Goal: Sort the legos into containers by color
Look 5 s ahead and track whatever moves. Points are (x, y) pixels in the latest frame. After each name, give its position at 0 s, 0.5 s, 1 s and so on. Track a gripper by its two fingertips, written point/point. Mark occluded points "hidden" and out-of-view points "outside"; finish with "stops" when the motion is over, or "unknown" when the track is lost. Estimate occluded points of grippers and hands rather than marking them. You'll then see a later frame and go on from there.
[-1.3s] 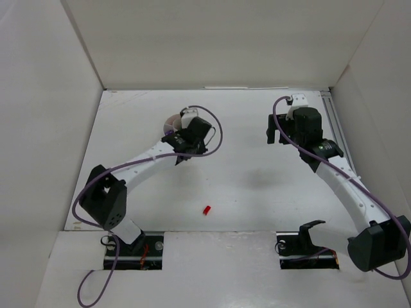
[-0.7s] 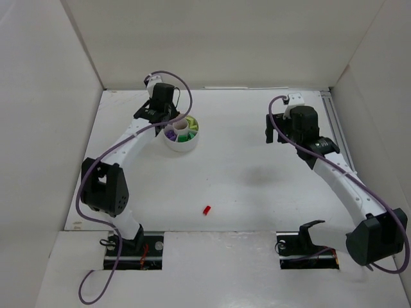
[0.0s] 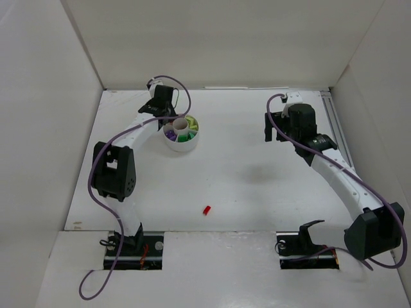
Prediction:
robot's left gripper: (168, 117)/(171, 116) (166, 119)/(176, 115) (152, 121)/(174, 110) (144, 159)/(165, 146) (140, 164)/(161, 151) (139, 165)/(160, 153) (140, 166)/(161, 153) (146, 163)/(166, 148) (138, 148)/(157, 131) stops
robot's right gripper: (266, 130)/(289, 127) (266, 130)/(288, 126) (226, 168)/(245, 154) (197, 228)/(214, 212) (196, 223)/(213, 218) (201, 212)/(212, 211) (205, 206)/(208, 206) (202, 142)/(206, 141) (172, 107)/(175, 105) (167, 114)/(169, 112) (167, 123)/(174, 115)

